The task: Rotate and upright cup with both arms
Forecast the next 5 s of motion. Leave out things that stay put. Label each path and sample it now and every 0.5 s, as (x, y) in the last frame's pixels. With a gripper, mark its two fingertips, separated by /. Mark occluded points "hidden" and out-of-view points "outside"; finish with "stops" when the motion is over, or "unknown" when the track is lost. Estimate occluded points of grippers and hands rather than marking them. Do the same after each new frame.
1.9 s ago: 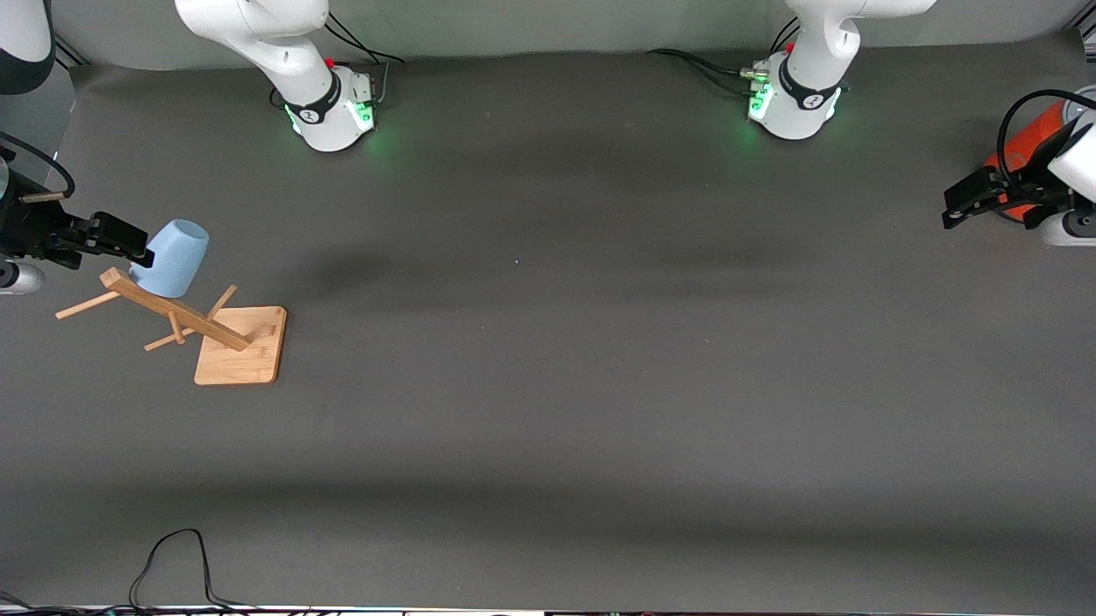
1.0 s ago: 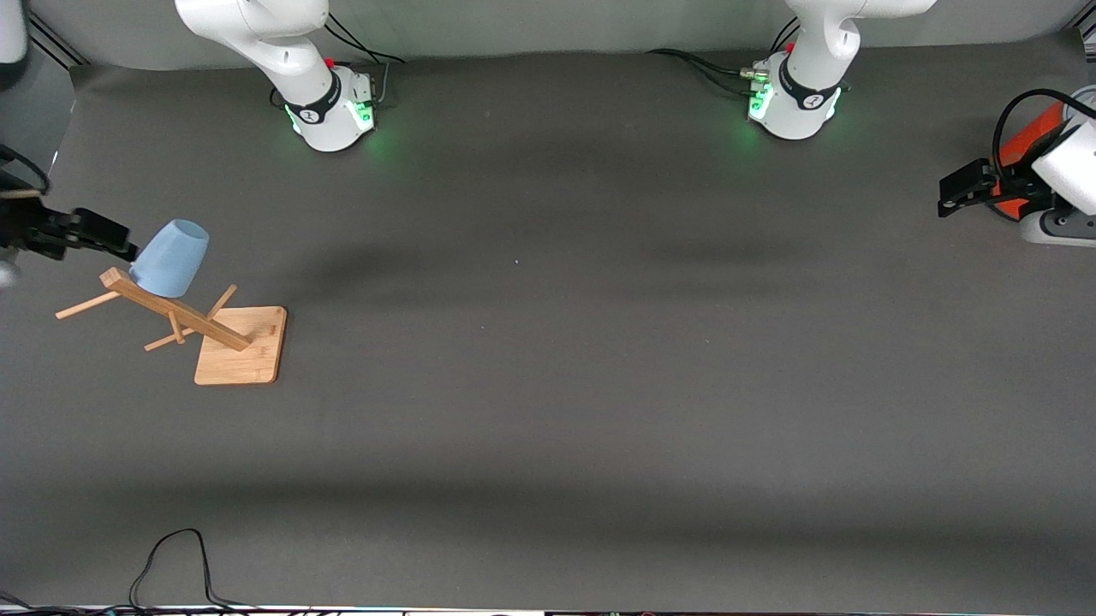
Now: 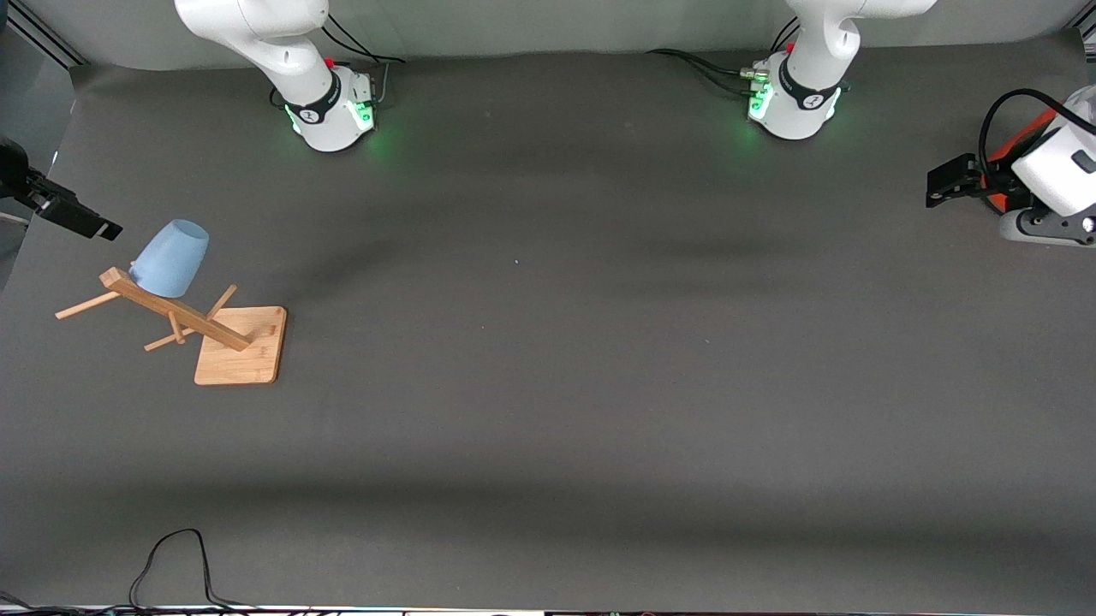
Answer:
light blue cup: (171, 258) (171, 258) (171, 258) (171, 258) (174, 258) (170, 248) (187, 204) (314, 177) (472, 213) (550, 244) (597, 268)
robot's right gripper: (73, 201)/(116, 233) (113, 220)/(145, 255) (145, 240)/(173, 272) (151, 247)/(178, 280) (162, 257)/(184, 285) (160, 251)/(183, 278) (176, 201)/(199, 232) (301, 167)/(321, 204) (458, 197)/(471, 240) (559, 236)/(565, 275) (583, 257)/(587, 292)

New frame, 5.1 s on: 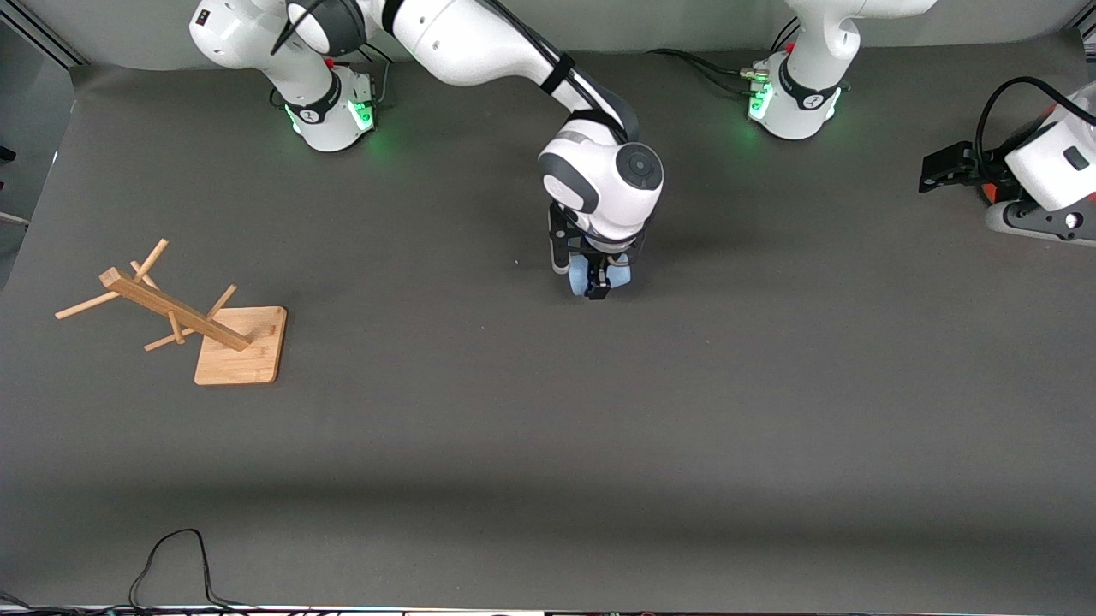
robot's left gripper: (924, 186)/(994, 196) (923, 185)/(994, 196) (926, 182)/(997, 194) (928, 182)/(999, 194) (908, 188)/(980, 202) (806, 218)/(873, 231) (693, 247)/(757, 254) (589, 267)/(636, 272) (562, 279)/(598, 288) (570, 291)/(600, 302) (592, 291)/(606, 300)
robot's right gripper: (584, 259)/(588, 294) (586, 264)/(590, 300) (588, 265)/(591, 304) (592, 255)/(596, 296) (537, 218)/(548, 268) (399, 205)/(427, 260) (236, 212)/(284, 256) (158, 232)/(214, 256) (127, 253)/(192, 259) (84, 271)/(151, 271) (83, 283)/(150, 283)

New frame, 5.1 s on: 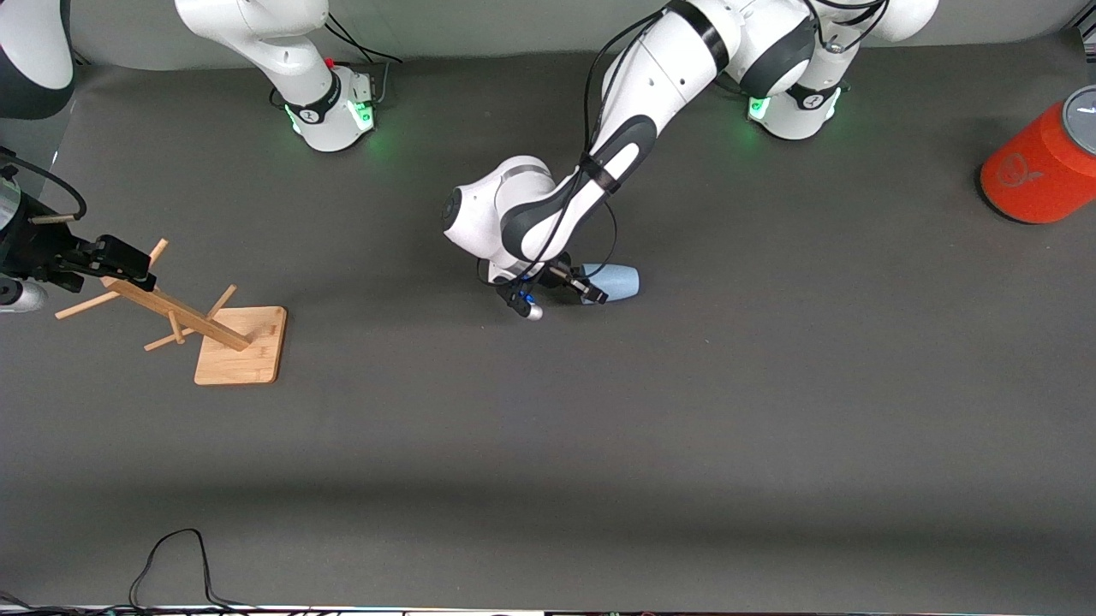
light blue cup: (608, 282) (613, 281) (640, 306) hidden (664, 293) (656, 314) stops
robot's left gripper: (597, 292)/(606, 298) (612, 291)/(615, 292) (660, 307)/(664, 308) (679, 297)/(684, 298) (682, 301)/(686, 302) (670, 324)/(674, 325) (659, 333)/(663, 334) (652, 332)/(672, 334) (649, 331)/(699, 333) (674, 305)/(732, 307) (780, 285)/(847, 286)

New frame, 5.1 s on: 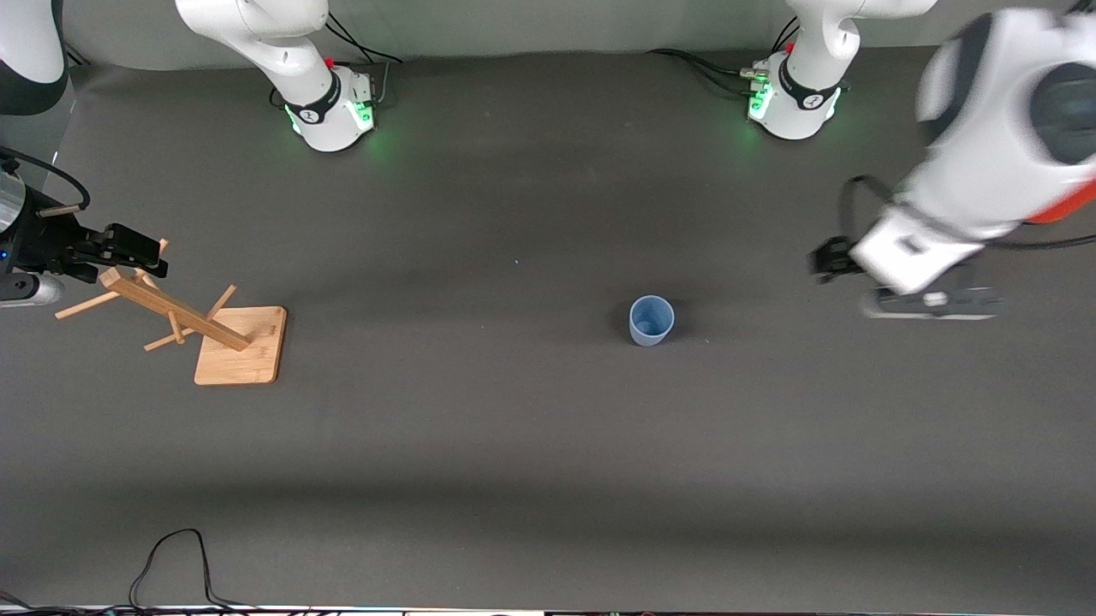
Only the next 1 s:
robot's left gripper: (824, 277)/(893, 278) (959, 218)/(1034, 219) (948, 215)/(1022, 216)

